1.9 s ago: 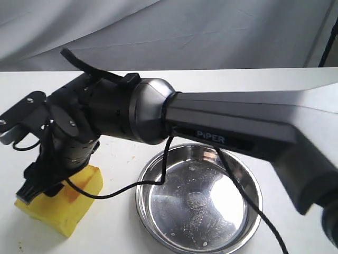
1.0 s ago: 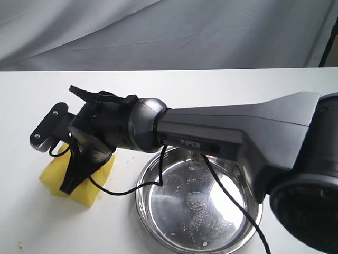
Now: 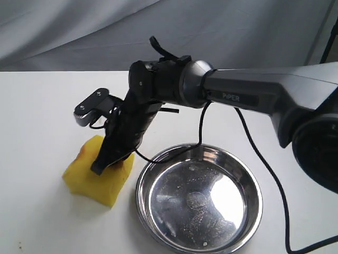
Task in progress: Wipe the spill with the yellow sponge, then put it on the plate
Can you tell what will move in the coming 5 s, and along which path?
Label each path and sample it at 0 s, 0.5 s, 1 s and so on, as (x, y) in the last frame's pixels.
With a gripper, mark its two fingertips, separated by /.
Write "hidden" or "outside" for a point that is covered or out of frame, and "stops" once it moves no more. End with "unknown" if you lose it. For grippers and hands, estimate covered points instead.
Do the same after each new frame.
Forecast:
yellow sponge: (99, 170) (97, 145) (97, 122) (104, 116) (100, 128) (120, 101) (104, 105) (96, 113) (66, 141) (92, 135) (118, 129)
robot's right gripper: (110, 161)/(112, 160) (92, 146)/(93, 144) (111, 107)/(112, 106) (111, 110)/(112, 110) (111, 127)/(112, 126) (126, 94)/(127, 93) (128, 98)/(129, 97) (110, 106)/(111, 105) (73, 138)/(74, 137) (141, 107)/(142, 106) (160, 112)/(161, 110)

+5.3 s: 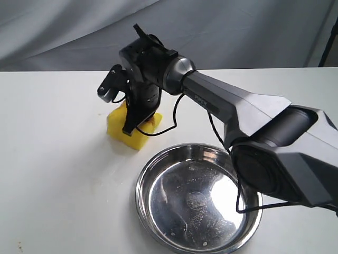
yellow sponge: (133, 125) (83, 166) (41, 204) (32, 216) (104, 152) (150, 121) (91, 165) (73, 167) (119, 124) (96, 128) (97, 125)
robot's right gripper: (146, 119)/(147, 118) (96, 155)/(97, 154) (48, 198)/(49, 196) (32, 216)/(33, 214) (111, 142)/(112, 141) (189, 103)/(190, 103) (100, 152)/(101, 151) (75, 173)/(76, 171) (148, 107)/(149, 106) (106, 115)/(107, 114) (91, 120)/(92, 118)

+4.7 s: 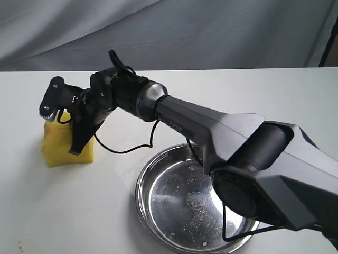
yellow sponge: (68, 141) (116, 115) (112, 119) (71, 153) (58, 178) (94, 174) (149, 157) (202, 169) (203, 183) (203, 192) (203, 192)
robot's right gripper: (78, 126)/(79, 125) (129, 104)/(129, 103) (139, 102)/(140, 101) (66, 152)/(66, 151) (70, 170)/(70, 169) (48, 176)/(49, 175) (129, 133)/(130, 132) (216, 155)/(217, 154) (218, 177)/(220, 176) (210, 185)/(231, 172) (235, 158)/(238, 156)

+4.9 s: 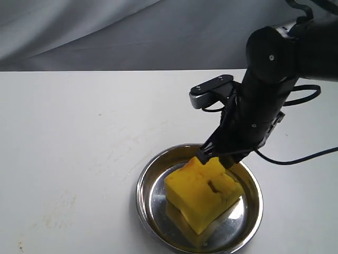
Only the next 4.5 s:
robot's right gripper: (222, 164)/(233, 158) (322, 159)/(322, 159) outside outside outside outside outside outside outside outside

